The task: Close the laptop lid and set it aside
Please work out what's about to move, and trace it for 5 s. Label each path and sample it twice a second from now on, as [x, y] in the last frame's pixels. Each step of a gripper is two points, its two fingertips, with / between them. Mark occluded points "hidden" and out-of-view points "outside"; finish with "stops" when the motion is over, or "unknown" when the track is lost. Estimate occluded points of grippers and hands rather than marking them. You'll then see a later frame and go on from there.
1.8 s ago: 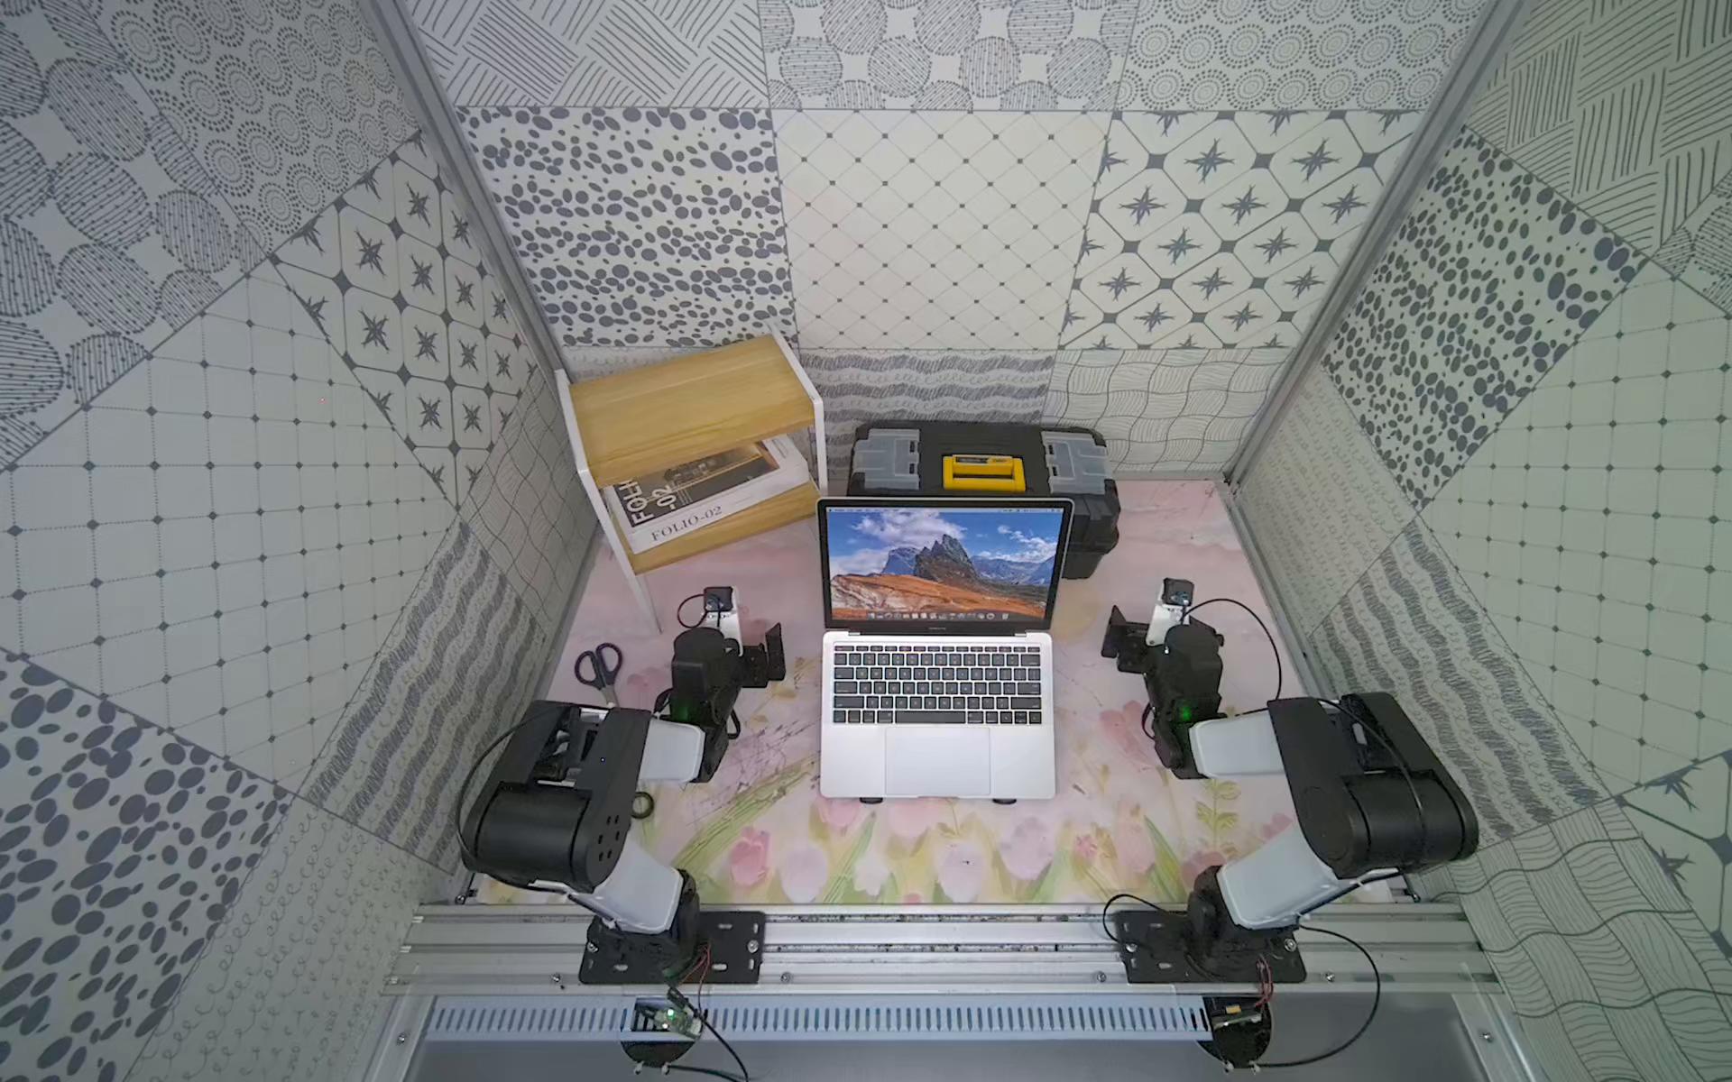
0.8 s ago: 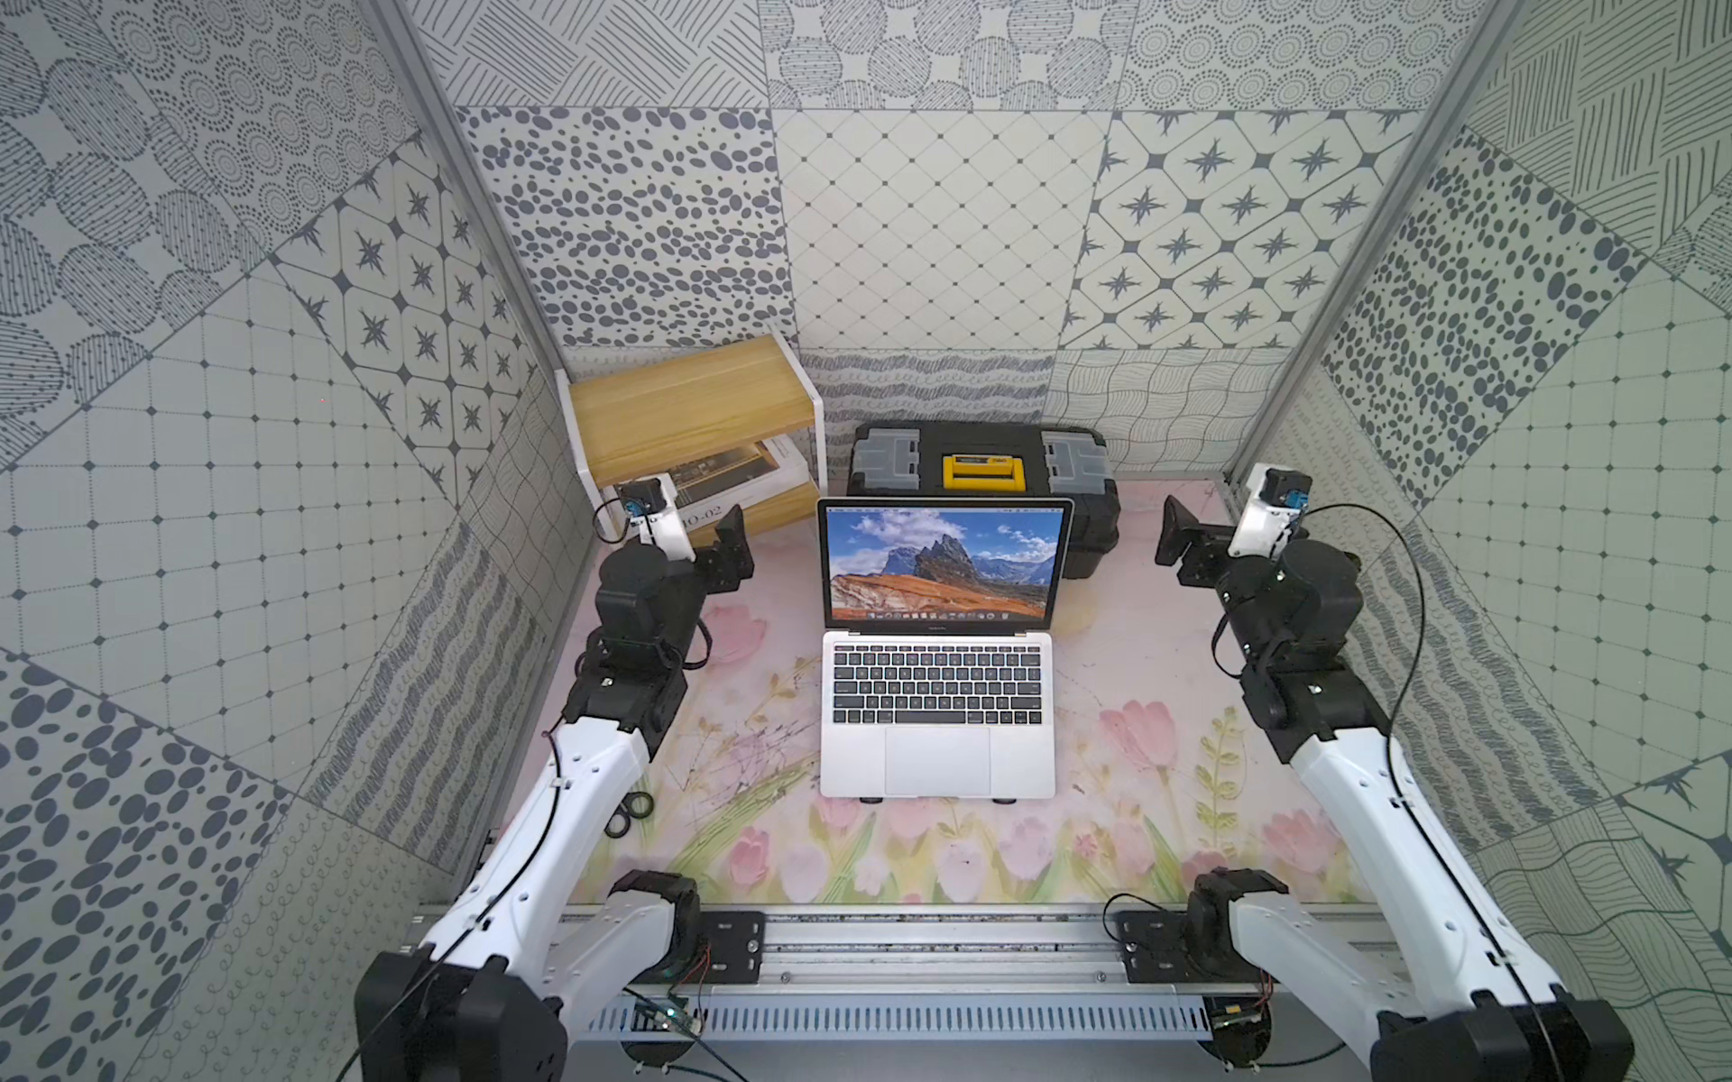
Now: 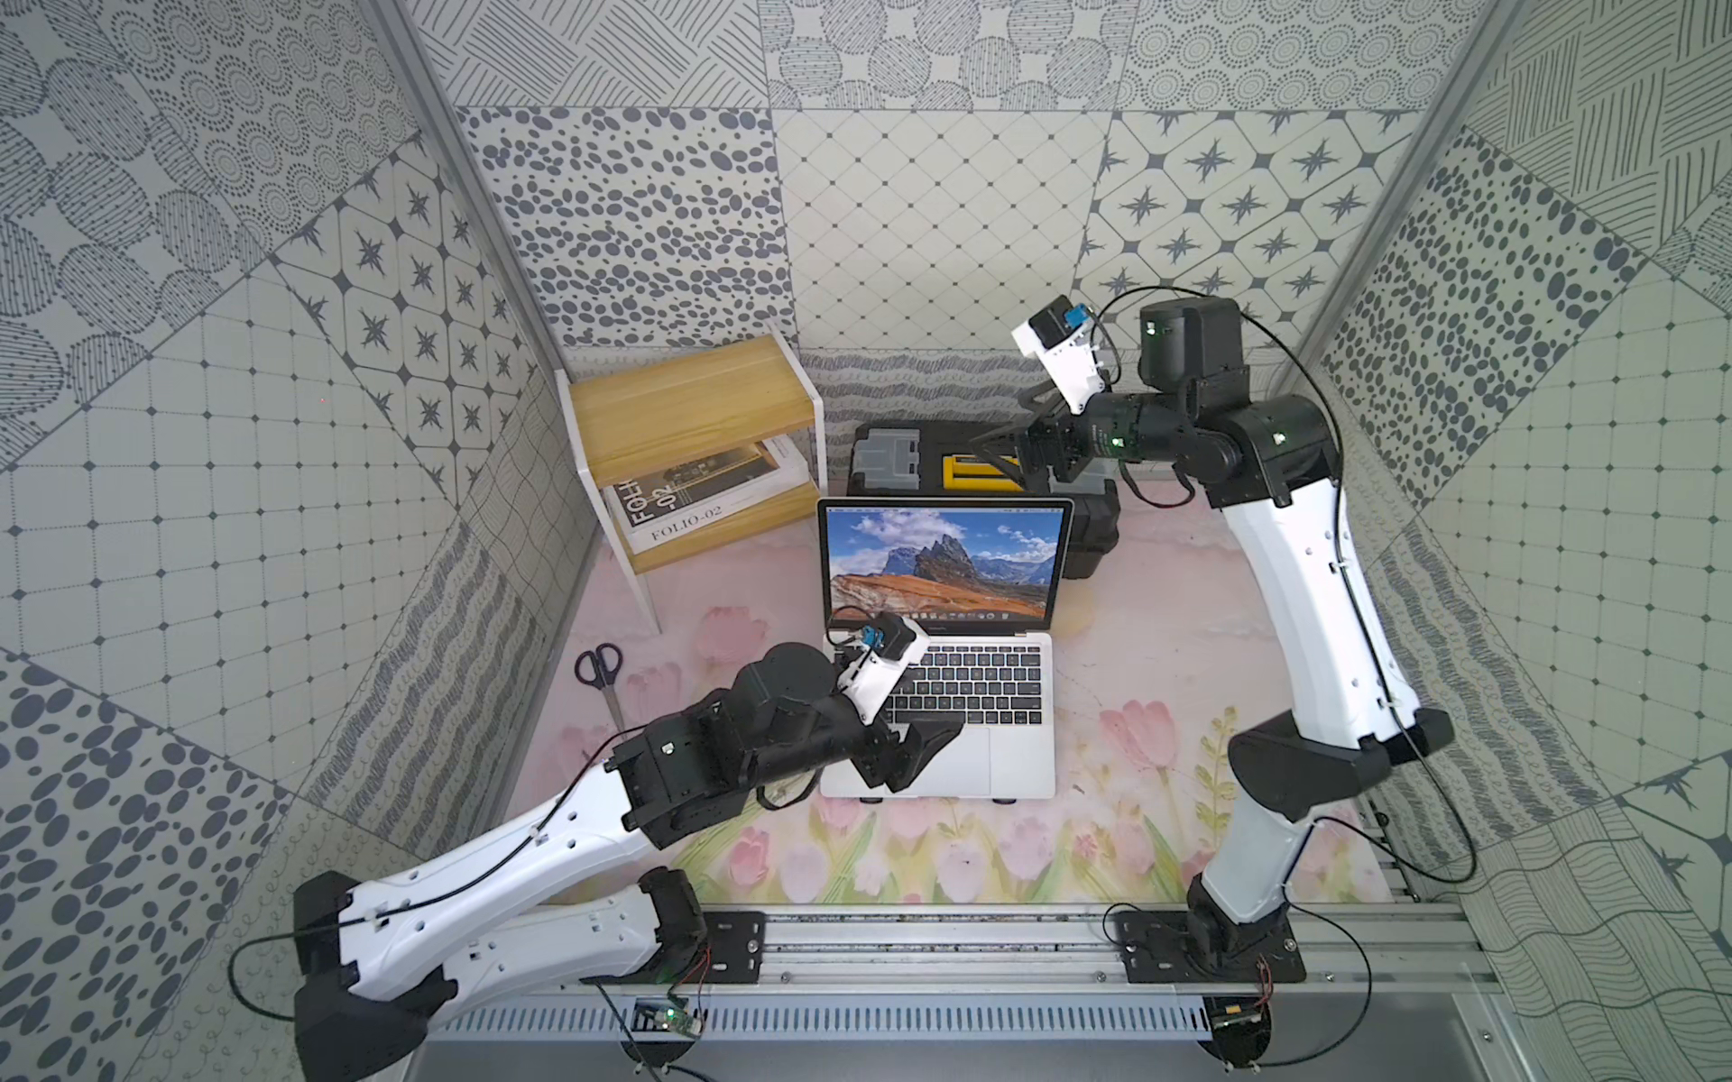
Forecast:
robot's left gripper: [912, 671]/[956, 721] [899, 742]/[942, 783] [903, 740]/[948, 765] [906, 735]/[950, 755] [904, 741]/[947, 758] [906, 745]/[924, 750] [895, 747]/[912, 750] [908, 749]/[926, 751] stops
robot's right gripper: [972, 447]/[1018, 404] [942, 484]/[980, 441] [912, 518]/[943, 470] [901, 533]/[926, 484] [900, 544]/[920, 501] [892, 553]/[908, 511] [889, 558]/[905, 515] [889, 569]/[904, 525] [888, 582]/[902, 535] [886, 599]/[902, 549] [886, 610]/[903, 559]

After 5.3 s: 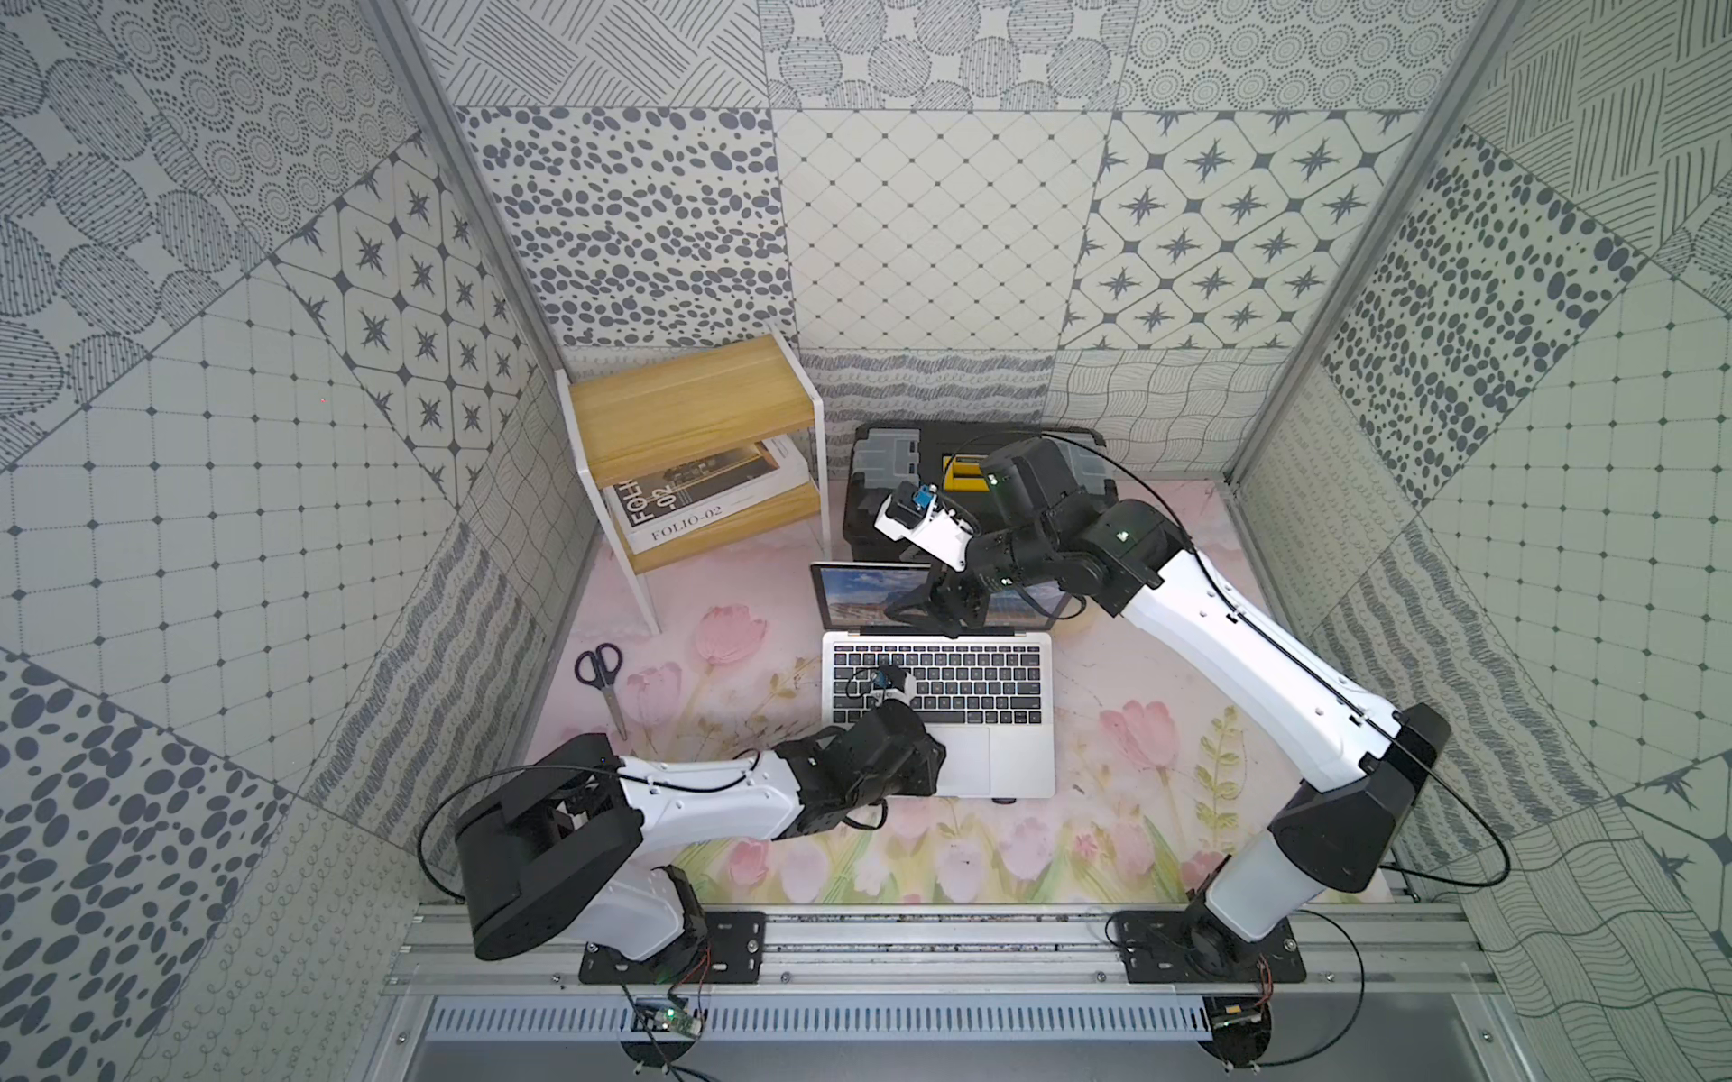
silver laptop: [939, 676] [939, 691] [939, 710] stops
robot's left gripper: [921, 751]/[940, 751] [921, 751]/[940, 750] [915, 754]/[935, 753] [867, 749]/[896, 746] [782, 698]/[824, 693] [750, 572]/[809, 575] [885, 476]/[906, 480] [881, 602]/[892, 605] [876, 652]/[886, 654] [874, 659]/[887, 661] [870, 668]/[885, 670]
robot's right gripper: [887, 617]/[903, 566] [888, 644]/[902, 595] [890, 673]/[903, 628] [894, 693]/[909, 652] [889, 693]/[911, 640] [894, 650]/[924, 598] [1015, 559]/[1031, 554] [1024, 605]/[1032, 603] [1021, 645]/[1029, 643] [1018, 665]/[1027, 663] [1016, 672]/[1026, 670]

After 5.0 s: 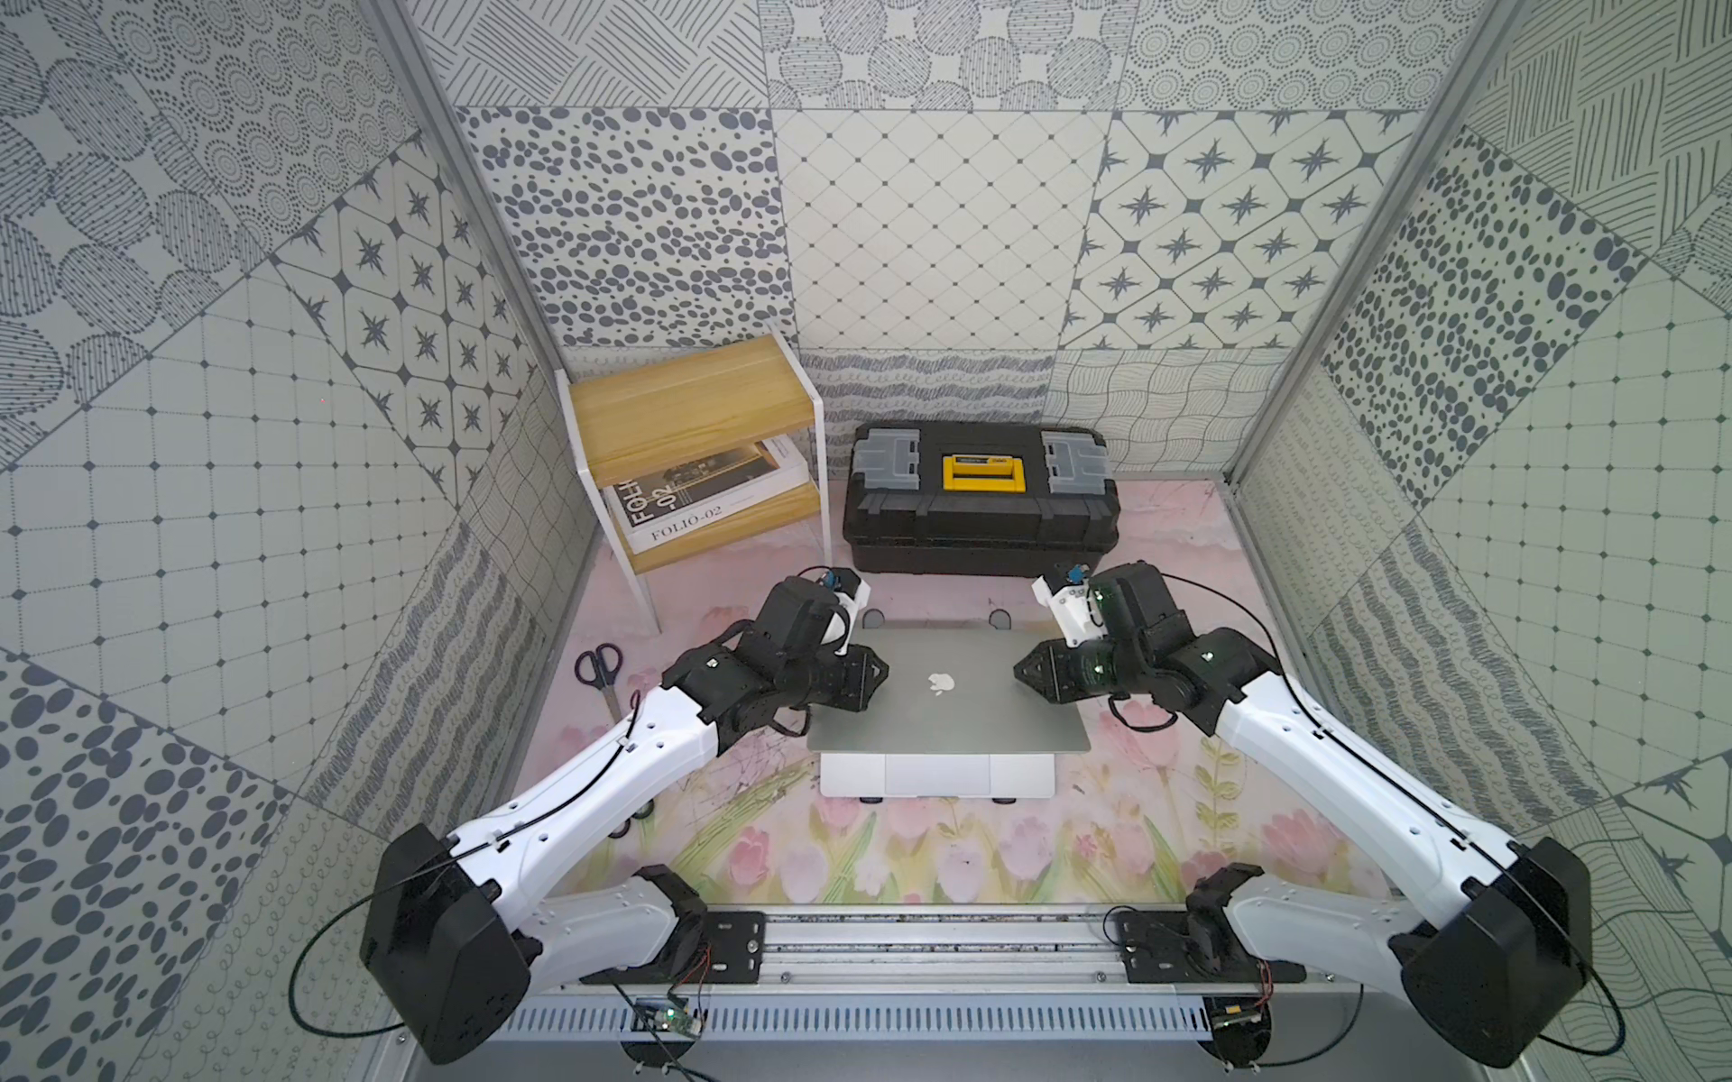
robot's left gripper: [869, 668]/[885, 671] [852, 664]/[885, 669] [813, 678]/[864, 684] [808, 709]/[858, 711] [806, 706]/[857, 707] [809, 716]/[858, 714] [812, 717]/[856, 712] [814, 722]/[849, 716] [822, 730]/[853, 722] [840, 722]/[856, 717] [837, 715]/[852, 711]
robot's right gripper: [1016, 672]/[1026, 671] [1006, 669]/[1041, 664] [1029, 679]/[1083, 673] [1029, 709]/[1084, 704] [1022, 703]/[1082, 698] [1025, 698]/[1080, 700] [1023, 693]/[1073, 698] [1019, 694]/[1058, 700] [1008, 700]/[1036, 703] stops

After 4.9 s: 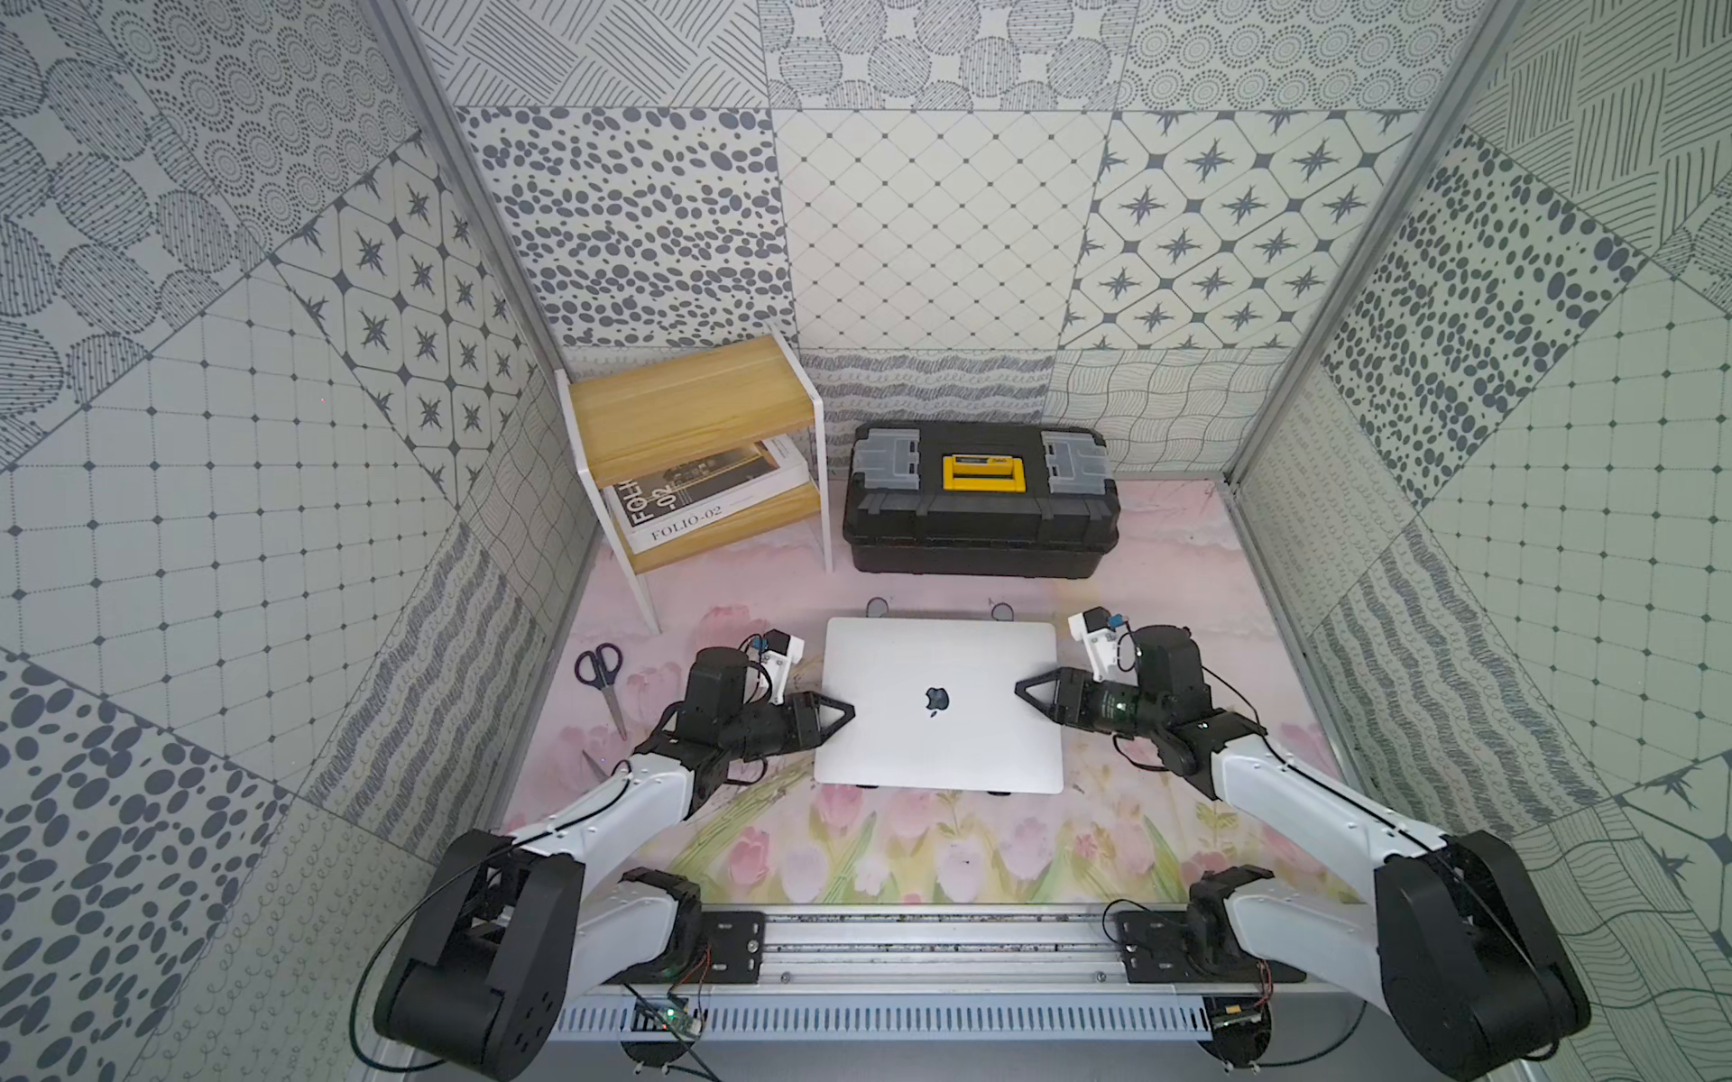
silver laptop: [939, 706] [941, 698] [939, 684] [955, 644] [943, 625] [919, 621] [906, 599] [896, 576] [873, 507] [816, 443] [745, 393]
robot's left gripper: [838, 715]/[853, 711] [836, 706]/[852, 701] [823, 694]/[847, 685] [801, 627]/[814, 609] [812, 622]/[814, 601] [827, 625]/[824, 613] [829, 619]/[828, 614] [815, 605]/[813, 599] [790, 537]/[787, 531] [699, 412]/[695, 404] [635, 364]/[631, 353]
robot's right gripper: [1015, 690]/[1029, 695] [1015, 684]/[1023, 691] [1004, 676]/[1006, 679] [1024, 632]/[1024, 637] [1019, 612]/[1017, 617] [994, 602]/[992, 606] [979, 583]/[977, 588] [977, 538]/[970, 556] [998, 510]/[992, 530] [1030, 526]/[1034, 552] [1026, 532]/[1031, 560]

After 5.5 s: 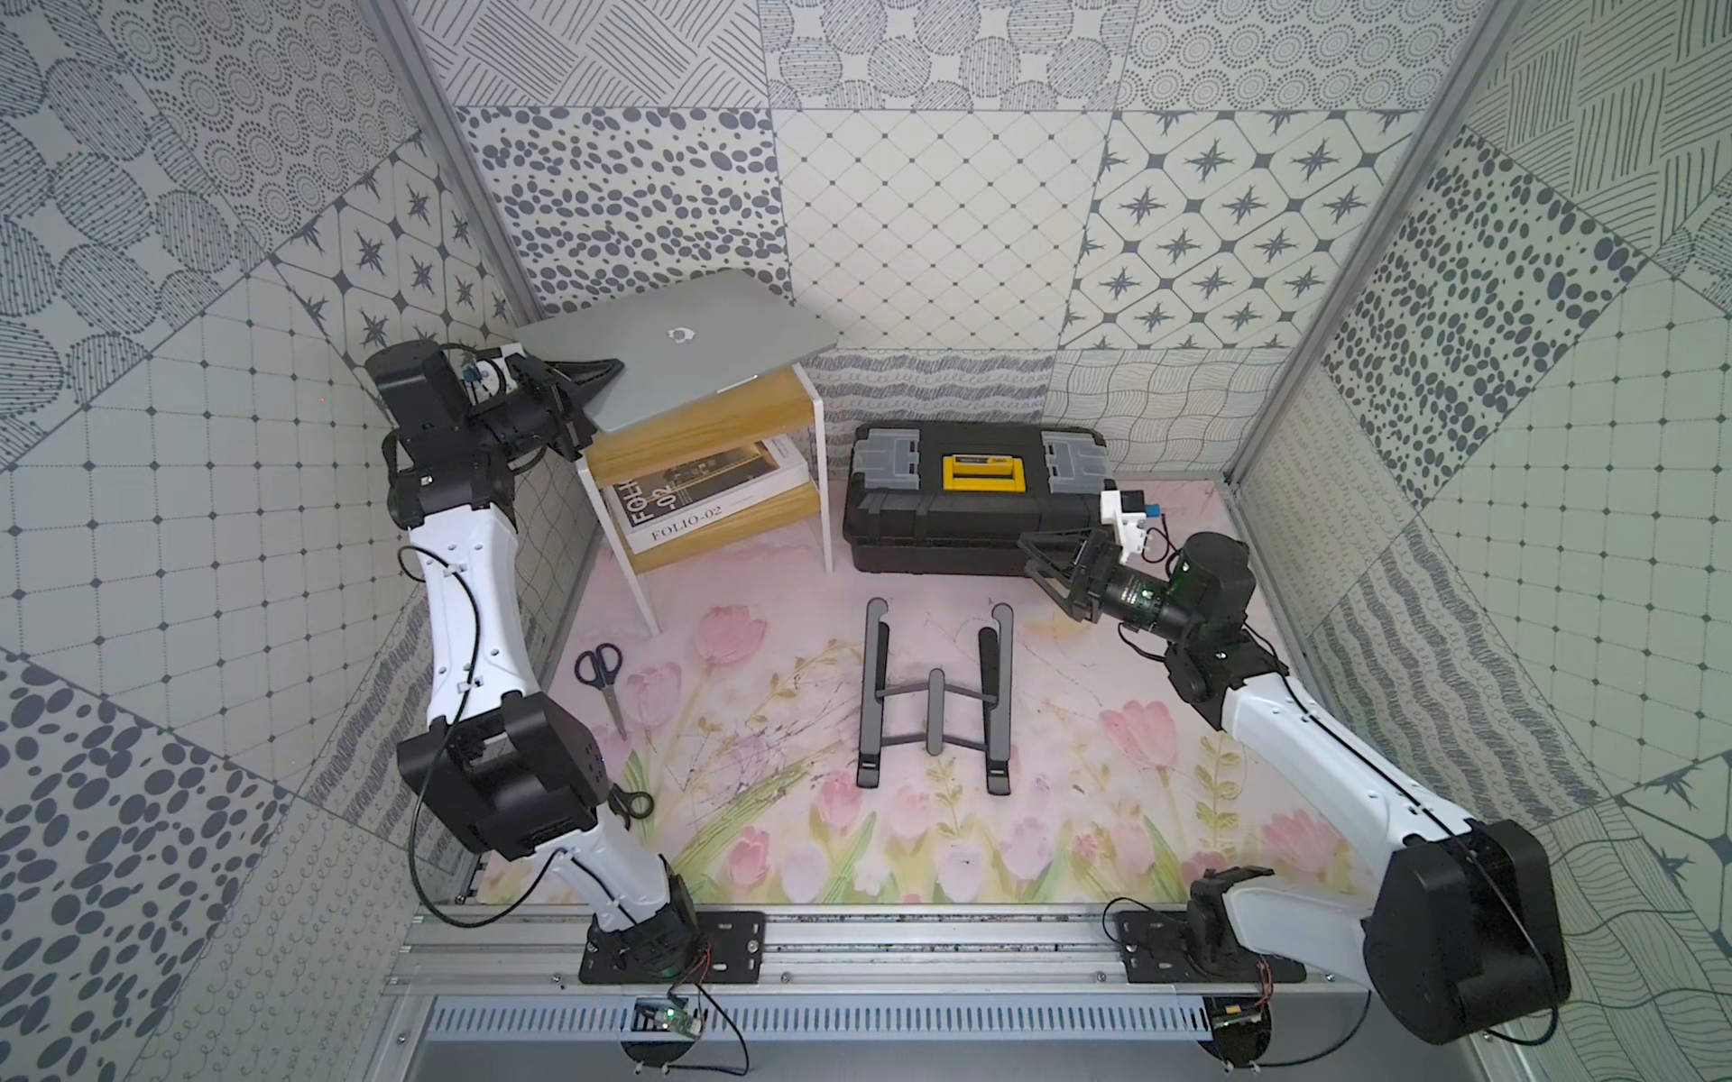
silver laptop: [679, 346] [677, 362] [679, 372] [675, 380] [661, 388] [660, 392] [649, 395] [621, 336] [632, 343] stops
robot's left gripper: [623, 375]/[620, 364] [630, 394]/[628, 383] [631, 402]/[630, 391] [621, 413]/[619, 403] [608, 422]/[605, 398] [604, 425]/[603, 416] [594, 427]/[591, 417] [567, 386]/[561, 376] [579, 394]/[573, 383] stops
robot's right gripper: [1020, 540]/[1025, 567] [1016, 544]/[1022, 570] [1009, 547]/[1014, 573] [999, 553]/[1005, 579] [991, 557]/[998, 582] [979, 556]/[987, 581] [895, 507]/[906, 523] [785, 473]/[797, 497] [701, 391]/[715, 419] [685, 389]/[696, 402] [698, 371]/[708, 385]

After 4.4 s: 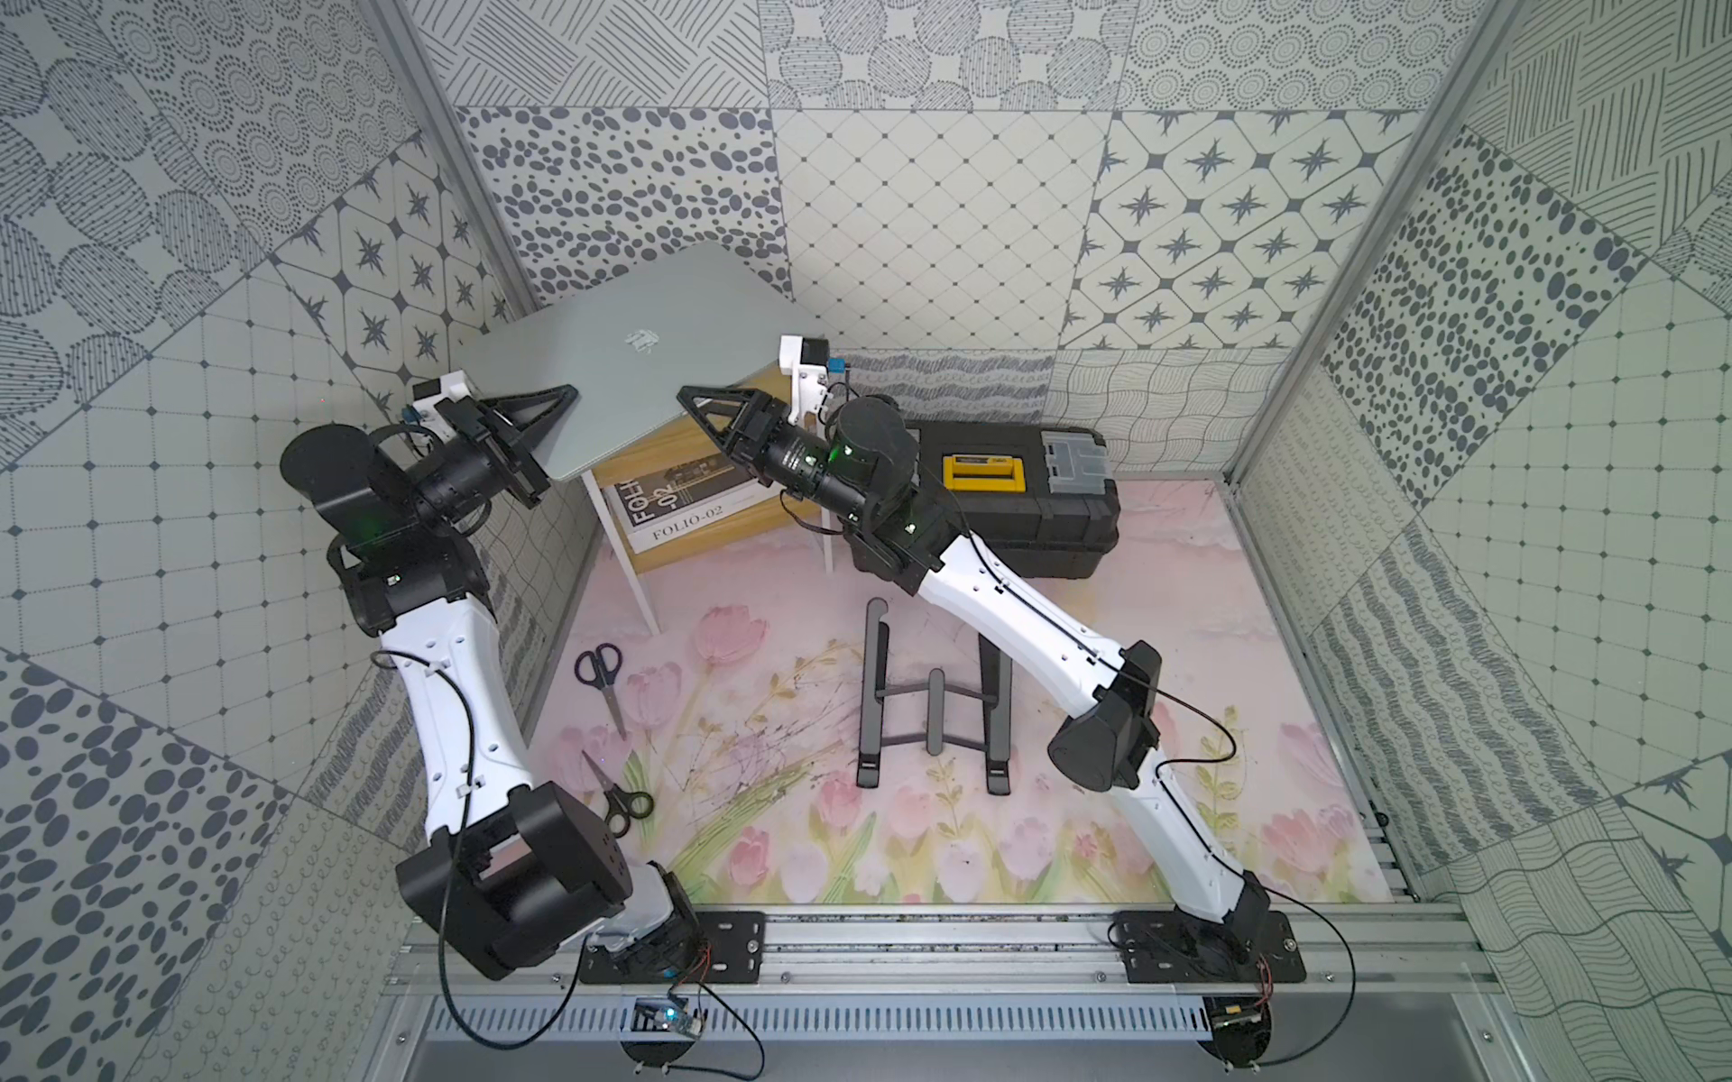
silver laptop: [633, 349] [636, 349] [643, 342] [649, 362] [645, 370] [668, 356] [674, 361] [676, 370] [677, 373] [666, 380] [661, 374]
robot's left gripper: [580, 401]/[575, 390] [581, 403]/[575, 393] [593, 402]/[589, 393] [597, 408]/[592, 398] [589, 415]/[584, 405] [611, 396]/[606, 386] [614, 390]/[610, 380] [620, 401]/[617, 392] [624, 408]/[618, 385] [606, 410]/[600, 385] [602, 410]/[599, 386]
robot's right gripper: [684, 389]/[695, 404] [697, 373]/[707, 386] [706, 370]/[707, 373] [703, 381]/[713, 401] [741, 380]/[751, 400] [861, 412]/[868, 431] [885, 466]/[896, 481] [885, 482]/[895, 498] [887, 478]/[893, 494] [883, 481]/[887, 497] [878, 485]/[881, 502]

